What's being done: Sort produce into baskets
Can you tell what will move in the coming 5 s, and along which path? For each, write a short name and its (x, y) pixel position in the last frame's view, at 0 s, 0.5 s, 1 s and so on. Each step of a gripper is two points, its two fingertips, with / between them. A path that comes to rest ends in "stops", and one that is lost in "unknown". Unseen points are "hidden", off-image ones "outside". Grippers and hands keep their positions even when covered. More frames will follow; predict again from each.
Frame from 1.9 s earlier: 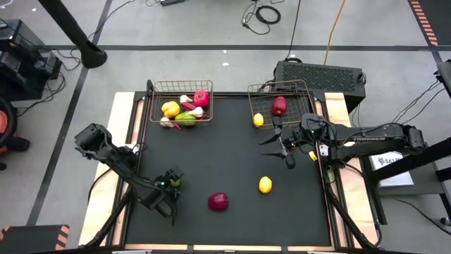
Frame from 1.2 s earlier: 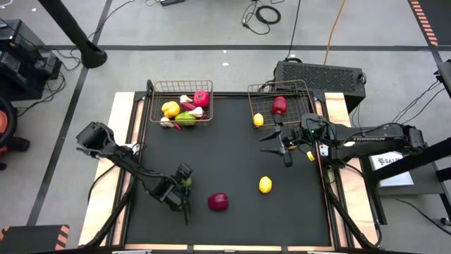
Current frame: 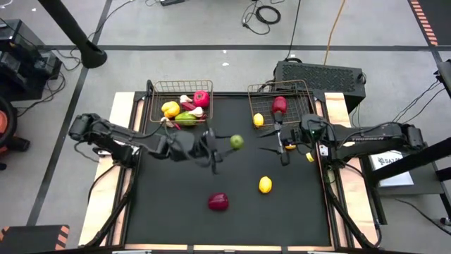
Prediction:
green lime: (237, 142) (240, 141) (242, 144) (242, 144) (242, 145) (243, 145) (243, 145) (243, 146) (240, 156) (234, 162) (225, 154)
left gripper: (234, 137)/(237, 149) (239, 136)/(240, 148) (243, 138)/(244, 151) (243, 138)/(244, 152) (243, 138)/(244, 152) (243, 138)/(244, 152) (243, 138)/(244, 153) (243, 137)/(244, 154) (242, 137)/(243, 157) (235, 140)/(237, 161) (218, 145)/(222, 165)
right gripper: (257, 137)/(258, 148) (251, 134)/(252, 152) (240, 135)/(242, 155) (236, 136)/(238, 155) (235, 136)/(237, 155) (235, 137)/(237, 155) (235, 138)/(238, 155) (236, 139)/(238, 155) (239, 137)/(240, 153) (240, 138)/(240, 153) (236, 145)/(235, 159)

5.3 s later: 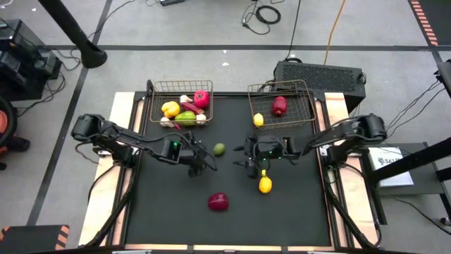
left gripper: (207, 148)/(214, 168) (208, 147)/(214, 168) (210, 145)/(216, 166) (213, 143)/(218, 163) (214, 142)/(219, 161) (216, 141)/(221, 159) (217, 140)/(221, 157) (220, 140)/(223, 157) stops
right gripper: (233, 150)/(233, 162) (223, 144)/(223, 158) (220, 139)/(221, 156) (221, 138)/(222, 155) (222, 138)/(223, 155) (223, 138)/(225, 155) (223, 138)/(225, 155) (223, 139)/(225, 155) (222, 142)/(224, 156) stops

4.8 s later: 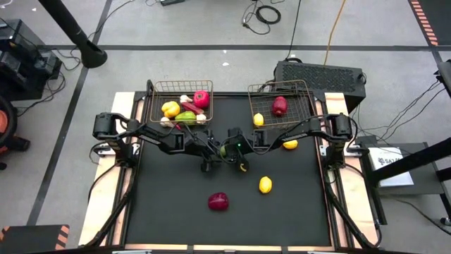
green lime: (225, 150) (225, 150) (225, 150) (225, 150) (232, 141) (250, 104) (259, 103) (256, 108) stops
left gripper: (221, 143)/(223, 159) (221, 143)/(223, 159) (221, 142)/(223, 159) (219, 140)/(221, 157) (211, 138)/(212, 156) (211, 139)/(212, 157) (211, 140)/(212, 158) (211, 141)/(212, 160) (210, 155)/(210, 173) (207, 174)/(206, 192) (211, 187)/(208, 204)
right gripper: (221, 144)/(223, 158) (221, 145)/(223, 158) (221, 145)/(223, 157) (223, 144)/(225, 156) (230, 135)/(232, 147) (249, 99)/(250, 111) (256, 97)/(258, 110) (257, 114)/(258, 131) (240, 180)/(244, 196) (230, 188)/(233, 200) (225, 190)/(228, 201)

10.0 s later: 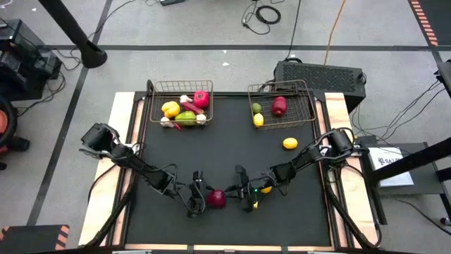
dark red apple: (216, 198) (216, 198) (216, 197) (218, 193) (222, 191) (222, 191) (221, 191) (220, 189) stops
left gripper: (215, 190)/(210, 204) (215, 188)/(210, 203) (215, 188)/(210, 203) (211, 183)/(207, 199) (210, 179)/(210, 195) (211, 181)/(211, 196) stops
right gripper: (223, 191)/(225, 197) (224, 191)/(225, 196) (224, 190)/(225, 193) (225, 188)/(226, 190) (230, 186)/(230, 188) (230, 186)/(231, 189) (230, 186)/(231, 189) (229, 185)/(229, 191) (227, 184)/(228, 190) stops

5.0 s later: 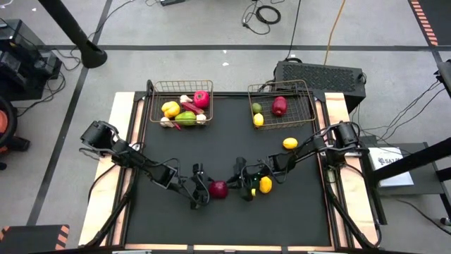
dark red apple: (218, 190) (218, 190) (218, 190) (217, 190) (216, 190) (217, 190) (224, 176) (243, 139) (278, 103) (288, 111) (292, 111)
left gripper: (214, 181)/(213, 196) (214, 181)/(213, 196) (214, 181)/(213, 196) (214, 181)/(212, 196) (214, 181)/(212, 197) (214, 180)/(213, 196) (214, 175)/(213, 193) (210, 169)/(211, 187) stops
right gripper: (225, 183)/(226, 188) (225, 183)/(226, 188) (225, 183)/(226, 188) (224, 183)/(225, 188) (223, 184)/(224, 188) (225, 185)/(225, 187) (232, 172)/(233, 175) (251, 138)/(251, 141) (283, 104)/(283, 108) (290, 108)/(290, 113) (289, 108)/(290, 115)

